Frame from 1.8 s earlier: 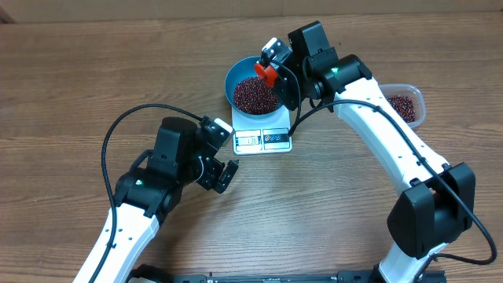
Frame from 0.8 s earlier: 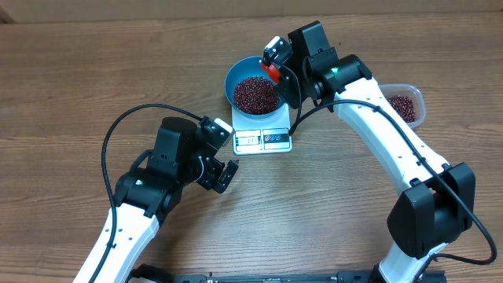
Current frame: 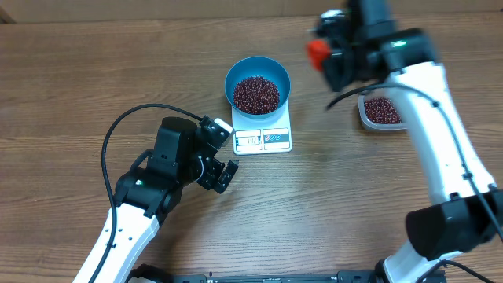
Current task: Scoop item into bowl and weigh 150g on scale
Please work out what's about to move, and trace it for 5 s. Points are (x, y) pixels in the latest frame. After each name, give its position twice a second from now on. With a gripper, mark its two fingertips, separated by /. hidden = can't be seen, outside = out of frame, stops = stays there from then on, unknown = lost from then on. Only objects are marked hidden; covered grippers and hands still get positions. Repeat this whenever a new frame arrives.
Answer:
orange measuring scoop: (320, 55) (386, 84) (398, 107) (397, 105) (396, 102) (391, 97) (364, 80) (308, 72) (275, 67) (270, 71) (267, 73)
robot's right gripper: (337, 72)/(337, 72) (408, 97)/(408, 97) (400, 116)/(400, 116) (384, 120)/(384, 120) (390, 119)/(390, 119) (396, 113)/(396, 113) (360, 90)/(360, 90) (295, 90)/(295, 90) (283, 82)/(283, 82) (281, 85)/(281, 85) (277, 88)/(277, 88)

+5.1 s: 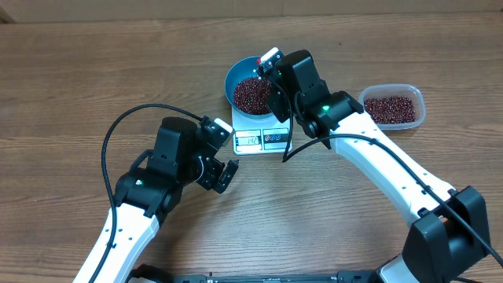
orange measuring scoop: (266, 72) (266, 72) (270, 73) (332, 69) (380, 89) (386, 96) (381, 100) (379, 101) (381, 99) (339, 81) (300, 75)
robot's right gripper: (278, 88)/(278, 88) (279, 87)/(279, 87) (281, 89)/(281, 89) (368, 84)/(368, 84) (388, 109)/(388, 109) (382, 114)/(382, 114) (373, 119)/(373, 119) (374, 112)/(374, 112) (387, 111)/(387, 111) (347, 95)/(347, 95) (296, 94)/(296, 94)

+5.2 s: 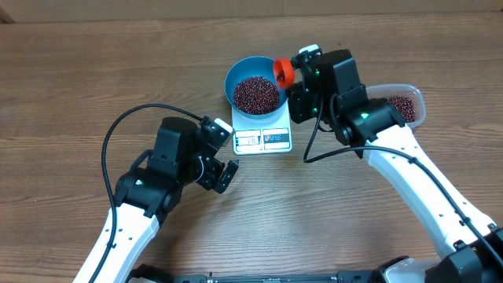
orange measuring scoop: (285, 75) (281, 76) (277, 77) (277, 74) (271, 71) (264, 67) (274, 63) (312, 62) (385, 75) (398, 98) (387, 100)
robot's right gripper: (290, 91)/(290, 91) (284, 92)/(284, 92) (284, 93)/(284, 93) (285, 91)/(285, 91) (280, 91)/(280, 91) (275, 86)/(275, 86) (277, 86)/(277, 86) (321, 70)/(321, 70) (402, 87)/(402, 87) (398, 112)/(398, 112) (389, 119)/(389, 119)

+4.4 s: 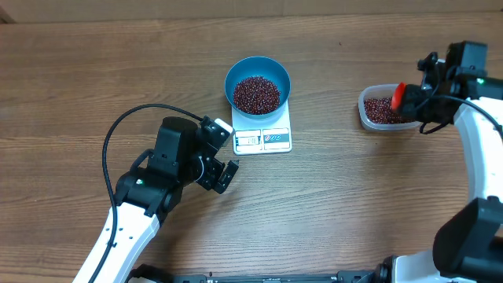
orange measuring scoop: (401, 97) (389, 100) (377, 102) (384, 100) (381, 92) (336, 79) (282, 78) (265, 82) (266, 75) (269, 74) (272, 73)
robot's right gripper: (400, 110)/(400, 110) (390, 120)/(390, 120) (375, 118)/(375, 118) (387, 118)/(387, 118) (387, 104)/(387, 104) (335, 92)/(335, 92) (285, 96)/(285, 96) (274, 93)/(274, 93) (278, 90)/(278, 90) (272, 94)/(272, 94) (281, 87)/(281, 87)

